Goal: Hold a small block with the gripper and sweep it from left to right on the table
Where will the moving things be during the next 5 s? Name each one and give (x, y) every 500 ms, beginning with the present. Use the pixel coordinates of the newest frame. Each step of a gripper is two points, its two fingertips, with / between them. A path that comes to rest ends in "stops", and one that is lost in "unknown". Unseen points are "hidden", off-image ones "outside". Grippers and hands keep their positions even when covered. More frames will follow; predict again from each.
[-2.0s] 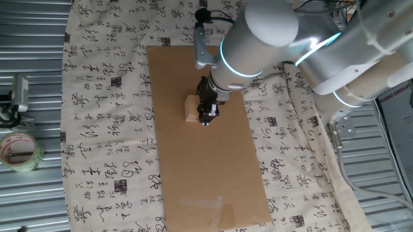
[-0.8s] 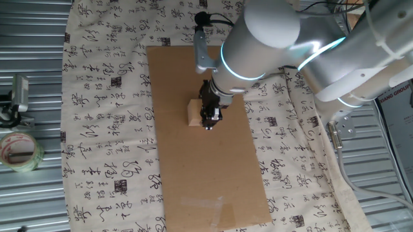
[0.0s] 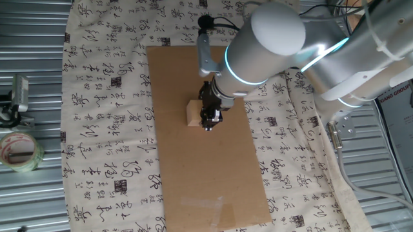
small wooden block: (197, 113) (197, 113) (197, 113) (197, 115) (197, 115) (197, 117) (197, 118) stops

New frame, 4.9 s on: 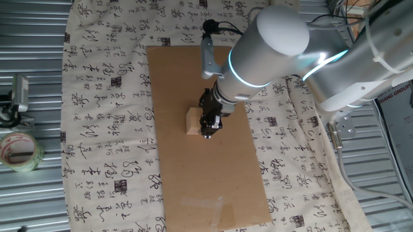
small wooden block: (197, 121) (197, 122) (197, 123) (197, 123) (198, 124) (198, 125) (199, 126) (199, 127) (199, 128) stops
gripper: (201, 130)/(200, 112) (201, 131)/(200, 113) (203, 130)/(201, 112) (201, 132)/(200, 114) (202, 133)/(201, 115) (202, 135)/(200, 117) (203, 134)/(201, 116) (203, 136)/(201, 118) (203, 137)/(201, 119) (202, 135)/(201, 117) (204, 140)/(202, 122)

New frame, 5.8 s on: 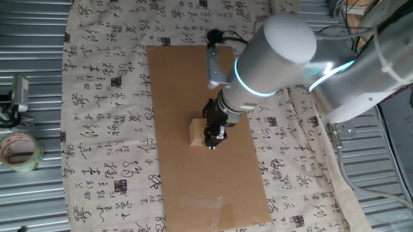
small wooden block: (201, 132) (188, 128) (176, 123) (163, 119) (151, 114) (139, 110) (126, 105) (118, 102) (130, 105) (141, 108) (152, 111)
gripper: (203, 142)/(202, 124) (201, 142)/(200, 124) (195, 142)/(194, 124) (185, 142)/(184, 123) (171, 138)/(169, 120) (153, 132)/(152, 113) (134, 121)/(133, 102) (119, 108)/(118, 89) (109, 96)/(108, 78) (103, 88)/(103, 70) (101, 84)/(100, 66)

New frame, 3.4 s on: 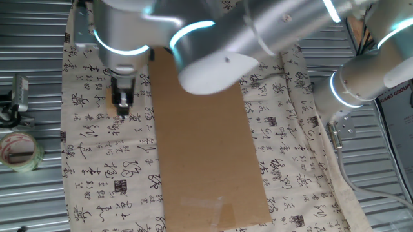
small wooden block: (116, 102) (127, 105) (139, 108) (150, 111) (161, 114) (172, 117) (183, 119) (194, 123) (202, 127) (206, 127) (206, 127)
gripper: (121, 110)/(121, 92) (110, 98)/(110, 80) (104, 89)/(103, 71) (101, 84)/(100, 66) (102, 86)/(102, 68) (137, 101)/(136, 82) (170, 117)/(169, 99) (201, 134)/(201, 116) (209, 138)/(209, 120) stops

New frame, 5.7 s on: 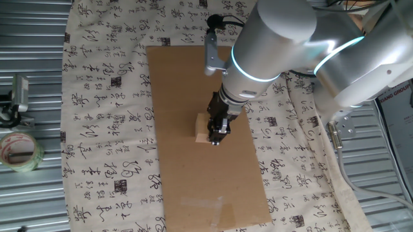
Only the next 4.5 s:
small wooden block: (206, 128) (206, 128) (207, 128) (208, 127) (209, 126) (211, 126) (212, 126) (212, 127) (214, 127) (216, 126)
gripper: (209, 138)/(209, 119) (209, 138)/(208, 119) (210, 137)/(209, 119) (211, 137)/(210, 119) (213, 136)/(211, 118) (214, 136)/(213, 118) (215, 135)/(214, 120) (214, 134)/(213, 121) (215, 135)/(214, 121) (219, 136)/(218, 119)

